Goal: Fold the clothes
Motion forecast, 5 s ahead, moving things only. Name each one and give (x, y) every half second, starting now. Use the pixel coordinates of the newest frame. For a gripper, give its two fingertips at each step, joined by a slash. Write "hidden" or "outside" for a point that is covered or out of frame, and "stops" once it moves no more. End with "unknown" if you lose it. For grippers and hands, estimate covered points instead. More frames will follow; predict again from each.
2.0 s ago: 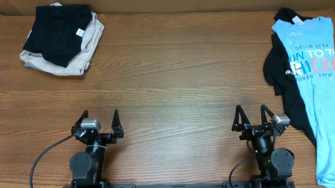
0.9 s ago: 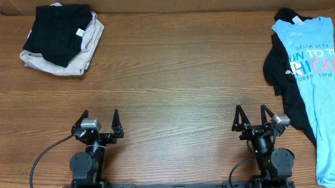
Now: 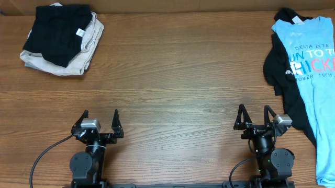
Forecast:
robot's left gripper: (88, 111)/(116, 110) (85, 105)/(114, 106) (76, 91)/(109, 92) (83, 60)/(114, 62) (105, 60)/(129, 61) (110, 55)/(133, 57) stops
robot's right gripper: (241, 106)/(265, 107) (248, 101)/(274, 101) (266, 88)/(297, 88) (261, 50)/(294, 55) (253, 38)/(279, 48) (304, 46)/(322, 62) (293, 73)/(306, 84) (296, 75)/(302, 81) (299, 79)/(299, 79) (297, 80)/(297, 80) (303, 58)/(317, 71)

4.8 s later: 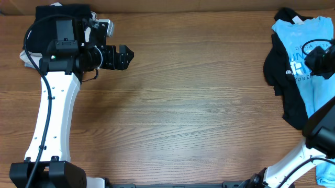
light blue printed t-shirt: (318, 78) (318, 79) (318, 80) (318, 80) (318, 80) (318, 80) (318, 81) (320, 82) (321, 84) (315, 87) (315, 87)
robot's right gripper: (306, 64)/(310, 67) (292, 69)/(306, 81) (293, 74)/(303, 82) (299, 78)/(300, 79) (298, 76)/(303, 80) (299, 77)/(301, 79) (297, 79)/(301, 82) (299, 80)/(299, 80) (323, 59)/(323, 59) (327, 56)/(327, 56) (307, 64)/(321, 78)

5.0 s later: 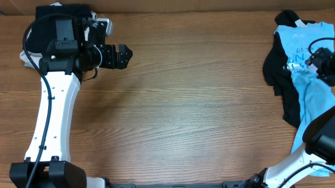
light blue printed t-shirt: (315, 87) (315, 87) (315, 87) (315, 87) (300, 84) (257, 75) (213, 67) (161, 81) (137, 92) stops
robot's left gripper: (108, 51)/(131, 53) (108, 53)/(131, 54) (106, 54)/(129, 55) (106, 54)/(129, 55) (104, 53)/(128, 54) (99, 43)/(125, 45) (59, 28)/(89, 26) (49, 43)/(78, 38) (74, 69)/(100, 67) (88, 97)/(108, 93) (93, 111)/(112, 104)
robot's right gripper: (307, 64)/(321, 78) (305, 79)/(318, 94) (312, 82)/(317, 88) (310, 75)/(322, 87) (305, 87)/(306, 89) outside (264, 18)/(265, 19) (223, 40)/(226, 40) (203, 62)/(217, 63) (186, 88)/(202, 88) (172, 110)/(187, 108)

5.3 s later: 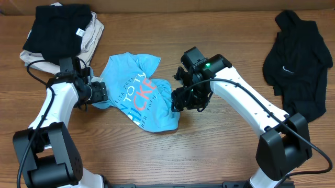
light blue printed t-shirt: (137, 92) (138, 92) (138, 92) (141, 85) (148, 69) (147, 70) (158, 95) (170, 84) (174, 84) stops
robot's left gripper: (87, 100)/(106, 95) (92, 102)/(105, 100) (102, 105)/(102, 105) (93, 70)/(93, 70) (74, 24)/(74, 24) (46, 26)/(47, 26) (62, 38)/(63, 38) (91, 44)/(92, 44) (90, 46)/(115, 46) (132, 65)/(153, 73) (137, 80)/(155, 85)
robot's right gripper: (173, 111)/(187, 109) (174, 113)/(188, 111) (172, 117)/(189, 114) (167, 116)/(167, 116) (201, 87)/(201, 87) (247, 88)/(247, 88) (246, 85)/(246, 85) (220, 68)/(221, 68) (219, 47)/(242, 51) (225, 57)/(250, 62) (224, 57)/(250, 62)

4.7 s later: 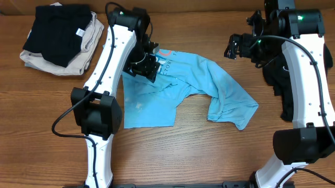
robot's left gripper: (136, 75)/(154, 80) (135, 82)/(153, 84) (132, 85)/(151, 87) (133, 90)/(145, 91) (135, 93)/(143, 93) (136, 92)/(142, 92) (136, 92)/(143, 92) (136, 86)/(144, 86) (134, 90)/(142, 90) stops
robot's right gripper: (225, 56)/(251, 61) (224, 63)/(248, 68) stops

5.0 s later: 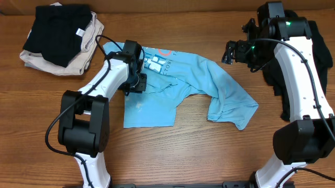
light blue printed t-shirt: (174, 84) (174, 84) (174, 84) (174, 84) (174, 84) (174, 84) (173, 82) (171, 79) (170, 78) (171, 77) (159, 80)
robot's left gripper: (135, 90)/(140, 90) (136, 92)/(140, 92) (133, 92)/(139, 92) (135, 92)/(140, 92) (137, 91)/(138, 91) (138, 87)/(138, 87) (138, 54)/(138, 54) (134, 21)/(134, 21) outside outside outside
robot's right gripper: (223, 62)/(247, 66) (223, 62)/(247, 66) (223, 62)/(247, 66) (223, 62)/(247, 66) (223, 62)/(247, 66) (223, 62)/(247, 66) (222, 67)/(246, 72) (213, 78)/(233, 81) (204, 84)/(223, 86) (213, 95)/(215, 96) (234, 84)/(234, 84)

